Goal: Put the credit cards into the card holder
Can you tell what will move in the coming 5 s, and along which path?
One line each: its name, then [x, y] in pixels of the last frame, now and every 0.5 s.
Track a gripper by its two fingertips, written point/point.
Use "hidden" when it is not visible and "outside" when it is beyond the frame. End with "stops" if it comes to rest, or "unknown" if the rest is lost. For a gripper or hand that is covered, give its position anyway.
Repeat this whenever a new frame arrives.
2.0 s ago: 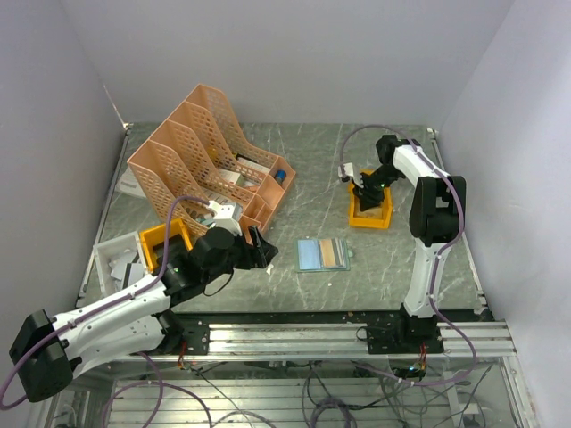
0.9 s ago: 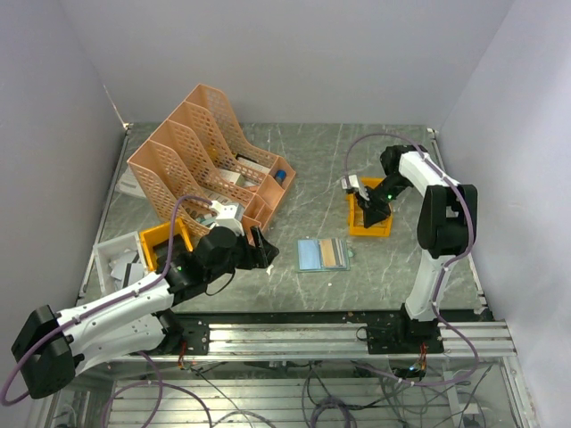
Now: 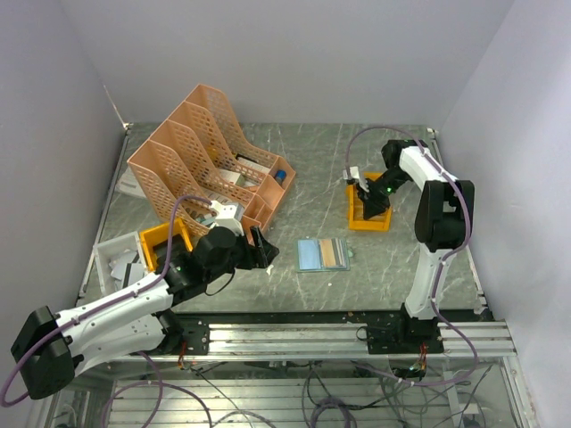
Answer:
gold credit card: hidden hidden [368, 183] [363, 189] [360, 198] [362, 192] [349, 204] [334, 225] [331, 230] [329, 235] [328, 237]
robot's left gripper: [257, 248]/[277, 248] [257, 248]/[277, 249] [258, 248]/[278, 248] [257, 237]/[275, 239] [257, 229]/[273, 238] [271, 230]/[286, 241] [289, 231]/[300, 234] [297, 230]/[305, 230] [314, 229]/[317, 230] [320, 227]/[321, 228] [320, 233]/[321, 234]
robot's right gripper: [364, 220]/[364, 217] [364, 220]/[364, 219] [365, 194]/[365, 193] [366, 191]/[365, 189] [364, 202]/[364, 200] [360, 191]/[360, 189] [348, 198]/[349, 198] [333, 216]/[332, 216] [327, 223]/[327, 222] [324, 226]/[324, 225] [324, 228]/[324, 228]

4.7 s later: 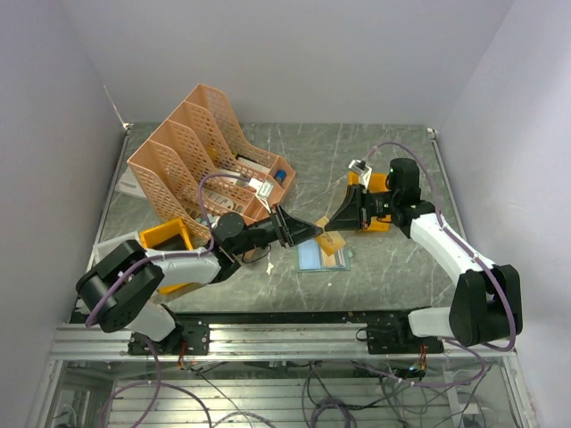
gold credit card: [328, 236] [328, 238] [328, 239] [321, 245] [312, 253] [312, 254] [314, 255] stops
robot's left gripper: [321, 230]/[322, 230] [318, 235]/[320, 236] [320, 234]/[320, 234] [310, 240]/[310, 240] [307, 249]/[307, 249] stops
robot's right gripper: [324, 227]/[324, 227] [324, 229]/[324, 228] [323, 231]/[323, 230] [335, 216]/[338, 208] [341, 247]/[341, 245] [339, 250]/[340, 249] stops

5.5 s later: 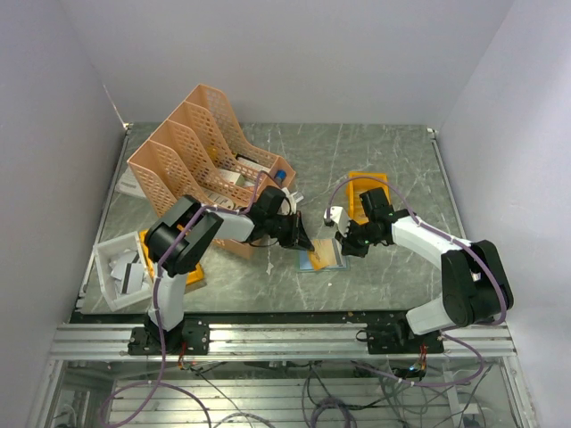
robot's right gripper: [342, 253]/[342, 252] [342, 253]/[342, 252] [342, 253]/[342, 252] [342, 254]/[342, 253] [342, 254]/[342, 253] [342, 254]/[342, 253] [342, 254]/[342, 253] [341, 254]/[341, 253] [319, 258]/[319, 257] [307, 262]/[307, 260] [309, 255]/[309, 253]

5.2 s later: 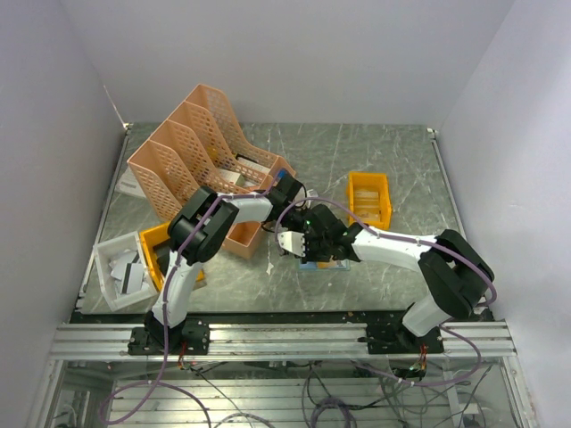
robot's left gripper: [318, 250]/[321, 249] [316, 249]/[323, 247] [315, 247]/[323, 245] [315, 246]/[322, 243] [311, 242]/[319, 240] [307, 218]/[315, 218] [280, 206]/[289, 208] [261, 212]/[271, 214] [231, 222]/[246, 222] [199, 246]/[214, 242] [188, 257]/[208, 251]
robot's right gripper: [310, 253]/[310, 252] [314, 252]/[314, 251] [320, 250]/[320, 249] [322, 248]/[323, 247] [316, 257]/[316, 253] [322, 259]/[321, 253] [329, 254]/[329, 250] [335, 258]/[335, 257] [329, 252]/[328, 249] [311, 240]/[311, 233] [318, 244]/[318, 238]

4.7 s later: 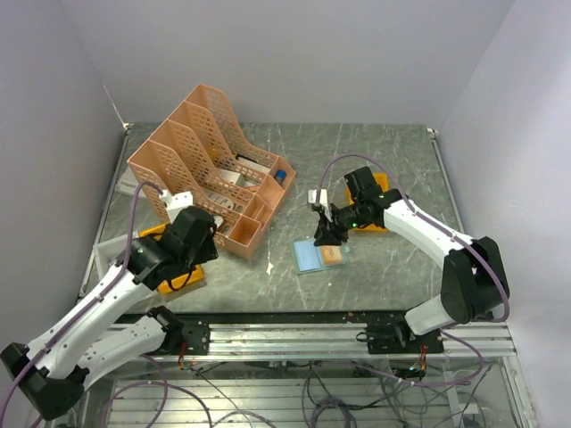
black credit card: hidden [178, 265] [178, 265] [178, 265] [178, 265] [198, 269] [211, 268] [221, 267] [225, 267] [230, 268] [235, 269]
yellow bin with black cards: [173, 256] [173, 256] [173, 256] [173, 256] [173, 256] [191, 262] [204, 262] [212, 261] [217, 261] [221, 263] [226, 265]
robot's left gripper: [196, 250]/[213, 246] [182, 255]/[201, 248] [166, 242]/[179, 230] [166, 247]/[171, 242] [184, 257]/[187, 254] [215, 264]/[215, 264] [239, 255]/[239, 255] [219, 260]/[236, 254] [215, 263]/[234, 258] [226, 263]/[240, 258] [241, 261]/[246, 259]
robot's right gripper: [314, 244]/[314, 238] [319, 245]/[319, 238] [320, 243]/[321, 237] [321, 242]/[322, 236] [322, 241]/[322, 235] [322, 241]/[323, 234] [323, 240]/[324, 234] [324, 240]/[325, 233] [324, 241]/[325, 234] [316, 252]/[315, 245] [283, 273]/[283, 269]

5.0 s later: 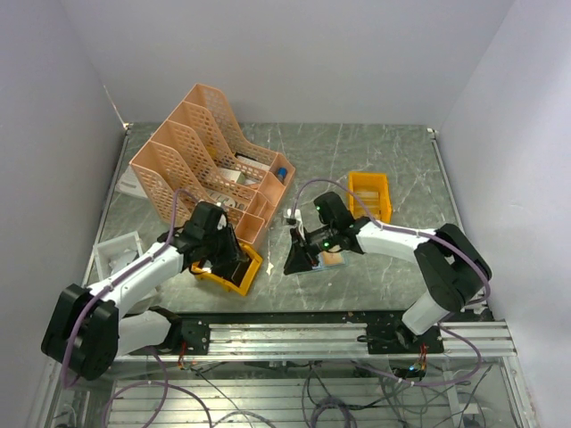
black credit card: [235, 269] [235, 269] [235, 269] [233, 268] [233, 267] [232, 267] [232, 267] [228, 265] [223, 263] [232, 248] [251, 229]
robot's left gripper: [240, 261]/[246, 258] [241, 267]/[246, 266] [246, 267]/[246, 267] [237, 262]/[237, 262] [236, 266]/[240, 265] [235, 261]/[237, 261] [236, 263]/[238, 262] [232, 262]/[234, 261] [226, 257]/[226, 257] [208, 238]/[208, 238] [245, 223]/[245, 223]
robot's right gripper: [284, 273]/[284, 269] [280, 278]/[280, 275] [279, 277]/[279, 273] [280, 278]/[280, 274] [280, 276]/[280, 272] [280, 276]/[280, 272] [281, 276]/[281, 272] [281, 276]/[281, 272] [281, 276]/[281, 272] [283, 274]/[281, 270] [315, 238]/[314, 231]

